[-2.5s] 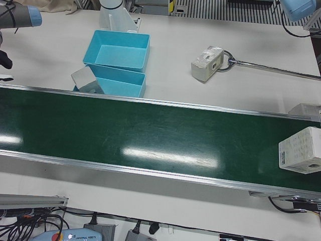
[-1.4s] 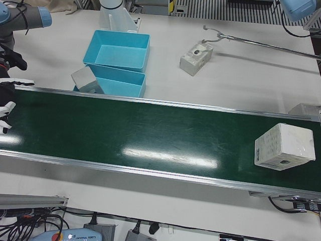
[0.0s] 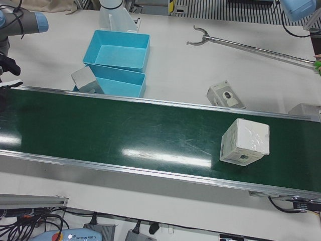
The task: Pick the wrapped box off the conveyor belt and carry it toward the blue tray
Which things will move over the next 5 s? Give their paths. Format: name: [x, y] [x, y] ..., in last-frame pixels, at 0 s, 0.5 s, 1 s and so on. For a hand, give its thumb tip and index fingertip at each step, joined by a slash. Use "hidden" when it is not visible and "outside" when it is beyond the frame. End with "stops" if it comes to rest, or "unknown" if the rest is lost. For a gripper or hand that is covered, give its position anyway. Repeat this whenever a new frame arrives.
large white wrapped box: [244, 142] [230, 141] [217, 139] [204, 137] [191, 136] [178, 134] [163, 133] [149, 131] [136, 130] [123, 128] [110, 127]
small white wrapped box: [225, 98] [225, 98] [240, 99] [281, 104] [308, 106] hidden hidden hidden hidden hidden hidden
black and white robot hand: [18, 74]/[23, 83] [19, 75]/[22, 82] [19, 75]/[22, 81] [20, 75]/[21, 80] [21, 75]/[21, 79] [21, 75]/[20, 78] [20, 75]/[19, 77] [20, 75]/[18, 77] [20, 75]/[18, 78] [19, 76]/[18, 80] [19, 77]/[19, 82]
human hand: [314, 56]/[317, 69] [264, 77]/[261, 85] [245, 90]/[241, 97] [281, 91]/[287, 100] [307, 94]/[315, 103] [309, 100]/[305, 106] [304, 101]/[301, 108] [299, 103]/[297, 111] stops

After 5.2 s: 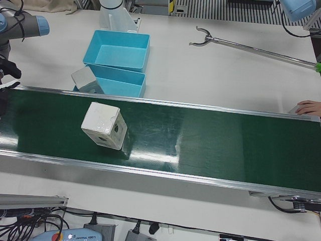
large white wrapped box: [105, 126] [93, 125] [82, 123] [70, 122] [58, 120] [46, 119] [35, 118] [27, 116] [20, 114] [15, 107] [24, 86]
black and white robot hand: [19, 77]/[20, 83] [19, 77]/[19, 83] [19, 77]/[19, 83] [19, 77]/[19, 83] [20, 78]/[20, 84] [21, 79]/[22, 86] [21, 80]/[22, 88] [21, 80]/[21, 89] [21, 80]/[20, 91] [21, 77]/[20, 89] [25, 66]/[30, 76]

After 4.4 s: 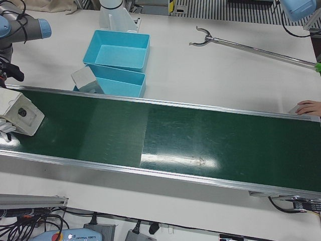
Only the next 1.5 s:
large white wrapped box: [15, 112] [18, 88] [49, 79] [81, 70]
black and white robot hand: [22, 80]/[19, 92] [20, 68]/[24, 75] [46, 59]/[56, 81] [73, 51]/[89, 87]

